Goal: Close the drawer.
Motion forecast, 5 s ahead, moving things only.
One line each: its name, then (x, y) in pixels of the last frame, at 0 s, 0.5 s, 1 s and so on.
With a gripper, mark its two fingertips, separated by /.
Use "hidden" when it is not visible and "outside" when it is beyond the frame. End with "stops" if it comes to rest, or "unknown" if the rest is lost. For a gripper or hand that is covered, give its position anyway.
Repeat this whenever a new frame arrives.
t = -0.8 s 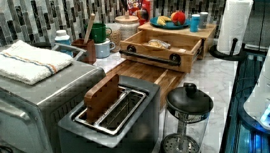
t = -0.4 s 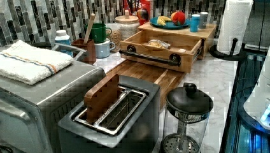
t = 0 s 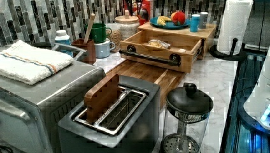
wooden drawer with black handle: (162, 49) (162, 49) (162, 49) (162, 49) (162, 49) (162, 49) (162, 49) (163, 49) (165, 47) (170, 43) (176, 38)
black robot gripper: (131, 16)/(132, 15) (127, 22)/(129, 21) (128, 28)/(130, 28) (137, 44)/(139, 43) (144, 58)/(146, 57) (151, 72)/(152, 71) (153, 70)/(154, 69) (151, 66)/(153, 65) (151, 62)/(153, 62) (157, 57)/(158, 57) (164, 50)/(166, 49)

